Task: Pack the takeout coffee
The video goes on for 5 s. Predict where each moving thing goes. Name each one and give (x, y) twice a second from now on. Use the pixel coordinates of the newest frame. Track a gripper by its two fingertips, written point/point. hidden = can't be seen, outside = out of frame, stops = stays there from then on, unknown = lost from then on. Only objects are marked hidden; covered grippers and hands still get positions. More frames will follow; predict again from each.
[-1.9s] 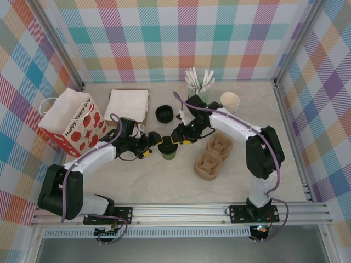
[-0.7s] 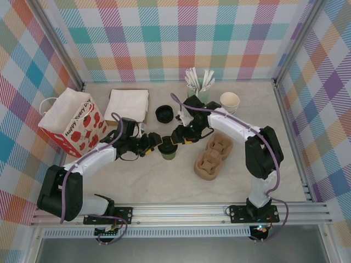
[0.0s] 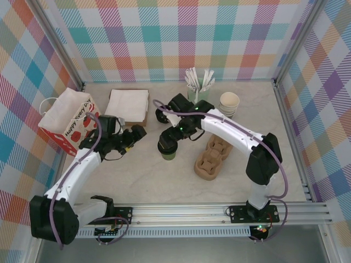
green coffee cup with black lid: (168, 148) (168, 148) (168, 148) (169, 149) (169, 149) (171, 150) (171, 150) (171, 150) (174, 148) (202, 139) (241, 125)
robot's left gripper: (133, 144)/(145, 134) (126, 156)/(139, 145) (126, 157)/(138, 145) (126, 157)/(139, 145) (126, 157)/(139, 146) (126, 157)/(139, 146) (126, 158)/(139, 146) (126, 158)/(139, 147) (126, 158)/(139, 146) (127, 155)/(139, 144) (128, 154)/(140, 143)
robot's right gripper: (165, 144)/(181, 135) (162, 151)/(174, 136) (163, 152)/(174, 137) (162, 153)/(173, 138) (161, 153)/(173, 138) (162, 151)/(174, 137) (163, 153)/(175, 138) (165, 157)/(176, 142) (167, 157)/(178, 145) (189, 141)/(204, 133) (237, 124)/(255, 125)

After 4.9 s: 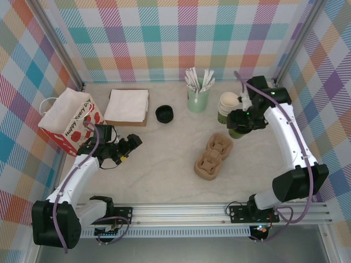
green coffee cup with black lid: (239, 126) (247, 119) (254, 114) stops
red and white paper bag: (74, 123) (74, 123) (74, 123) (74, 123) (74, 123) (74, 123) (74, 123) (73, 124) (72, 124) (82, 133) (118, 143)
robot's left gripper: (128, 155)/(140, 143) (128, 154)/(140, 143) (128, 154)/(140, 143) (126, 150)/(139, 140) (107, 130)/(126, 124) (81, 96)/(106, 96) (78, 87)/(103, 85) (72, 99)/(92, 94) (83, 103)/(88, 102) (89, 98)/(89, 98) (130, 112)/(130, 112)
robot's right gripper: (230, 126)/(248, 126) (248, 120)/(264, 123) (245, 112)/(262, 115) (249, 109)/(268, 112) (251, 119)/(273, 124) (246, 127)/(266, 133) (245, 127)/(265, 133) (244, 129)/(263, 135) (243, 131)/(261, 137) (242, 131)/(261, 137) (241, 132)/(259, 140)

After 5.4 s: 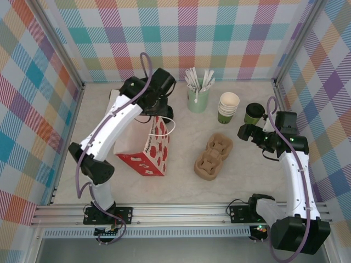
red and white paper bag: (144, 140) (152, 138) (152, 138) (152, 138) (151, 137) (150, 136) (150, 137) (151, 137) (151, 138) (151, 138) (155, 137)
brown pulp cup carrier: (214, 156) (214, 156) (214, 156) (214, 156) (214, 156) (214, 156) (214, 155) (214, 155) (218, 153) (226, 141) (210, 128)
robot's left gripper: (155, 110)/(155, 110) (163, 107)/(172, 108) (150, 99)/(169, 98) (108, 122)/(130, 119) (87, 130)/(111, 124) (86, 131)/(111, 124) (88, 131)/(112, 123) (88, 131)/(113, 123) (95, 129)/(119, 123) (114, 129)/(136, 124) (128, 130)/(140, 128)
robot's right gripper: (241, 132)/(258, 140) (240, 136)/(258, 142) (228, 141)/(246, 138) (213, 154)/(225, 145) (211, 159)/(221, 149) (211, 159)/(218, 151) (211, 158)/(218, 151) (213, 157)/(218, 151) (218, 155)/(223, 149) (228, 142)/(234, 137) (213, 119)/(218, 113)

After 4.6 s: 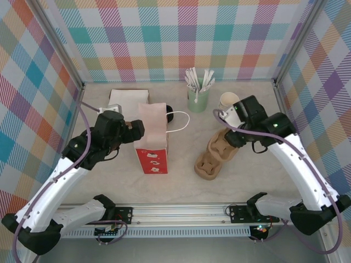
red and white paper bag: (151, 138) (156, 137) (161, 137) (168, 137) (173, 137) (175, 138) (176, 138) (177, 138) stops
brown pulp cup carrier: (228, 138) (205, 126) (182, 114) (170, 114) (171, 121) (176, 125) (179, 128) (182, 126) (184, 123) (183, 128) (182, 134)
robot's left gripper: (116, 129)/(138, 125) (130, 130)/(139, 129) (142, 128)/(142, 128) (153, 126)/(153, 126) (158, 127)/(158, 127) (160, 128)/(160, 128) (161, 128)/(161, 128) (163, 128)/(163, 128) (163, 128)/(163, 128) (163, 128)/(163, 128) (165, 125)/(165, 125)
robot's right gripper: (229, 137)/(236, 132) (205, 116)/(210, 111) (179, 109)/(182, 105) (173, 114)/(175, 111) (173, 122)/(175, 119) (179, 125)/(182, 123) (182, 129)/(185, 126) (183, 127)/(186, 124) (186, 121)/(190, 118) (186, 128)/(190, 125) (183, 138)/(186, 134)

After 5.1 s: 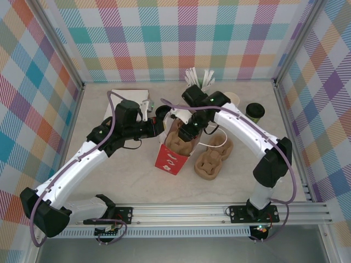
red and white paper bag: (178, 140) (178, 140) (176, 141) (176, 142) (176, 142) (176, 142) (174, 141) (174, 140) (173, 139) stops
brown pulp cup carrier: (182, 135) (182, 137) (179, 137) (179, 139) (180, 142) (180, 144) (179, 147) (178, 149) (176, 150) stops
robot's left gripper: (164, 125)/(164, 125) (162, 124)/(162, 124) (159, 125)/(159, 125) (158, 126)/(158, 126) (156, 127)/(156, 127) stops
robot's right gripper: (182, 138)/(185, 134) (181, 140)/(184, 136) (180, 143)/(183, 139) (181, 143)/(183, 138) (180, 147)/(182, 142) (182, 151)/(184, 146) (183, 154)/(185, 149) (181, 156)/(186, 147) (174, 147)/(182, 135) (172, 129)/(182, 117) (178, 105)/(191, 95)

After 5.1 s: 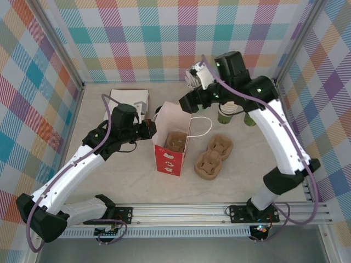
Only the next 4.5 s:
red and white paper bag: (171, 138) (170, 137) (169, 136) (168, 135) (168, 135) (168, 135) (167, 135) (159, 139) stops
brown pulp cup carrier: (174, 150) (173, 149) (172, 148) (171, 147) (171, 147) (170, 147) (167, 146) (162, 150) stops
robot's left gripper: (155, 127)/(155, 127) (153, 126)/(153, 126) (149, 125)/(154, 124) (140, 108)/(157, 107) (148, 99)/(163, 102) (153, 103)/(159, 105) (150, 106)/(150, 106) (140, 109)/(142, 109) (124, 111)/(140, 103) (108, 118)/(129, 112)
robot's right gripper: (180, 102)/(194, 92) (205, 106)/(226, 96) (232, 122)/(256, 122) (237, 129)/(259, 132) (236, 130)/(258, 133) (236, 132)/(258, 135) (236, 133)/(258, 136) (248, 127)/(268, 134) (248, 127)/(267, 134) (247, 129)/(266, 136)

